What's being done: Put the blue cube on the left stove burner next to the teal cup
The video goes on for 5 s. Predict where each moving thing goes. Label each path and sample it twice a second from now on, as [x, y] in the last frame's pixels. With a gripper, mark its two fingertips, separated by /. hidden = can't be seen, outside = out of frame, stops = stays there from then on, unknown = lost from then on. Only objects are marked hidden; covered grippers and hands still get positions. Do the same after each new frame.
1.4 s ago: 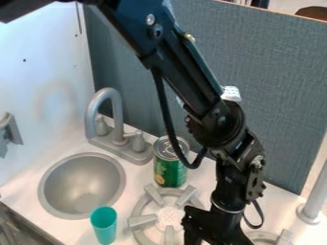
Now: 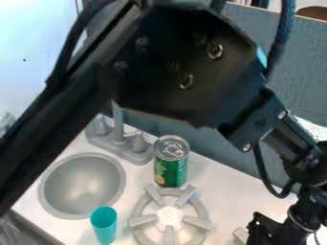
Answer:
blue cube: hidden hidden hidden hidden hidden hidden [162, 207] [158, 201] [158, 200] [166, 208] [170, 211]
black robot gripper: outside outside outside outside outside outside [147, 213]/[170, 224] [142, 207]/[165, 217] [143, 206]/[165, 215] [151, 213]/[173, 221] [152, 212]/[179, 221]

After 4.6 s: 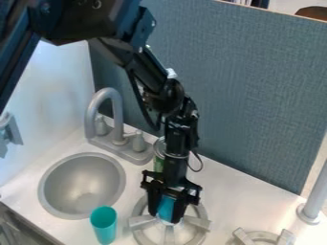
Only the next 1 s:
blue cube: [167, 210] [170, 211] [174, 212]
black robot gripper: [153, 215]/[175, 222] [152, 212]/[180, 221] [151, 209]/[185, 219]

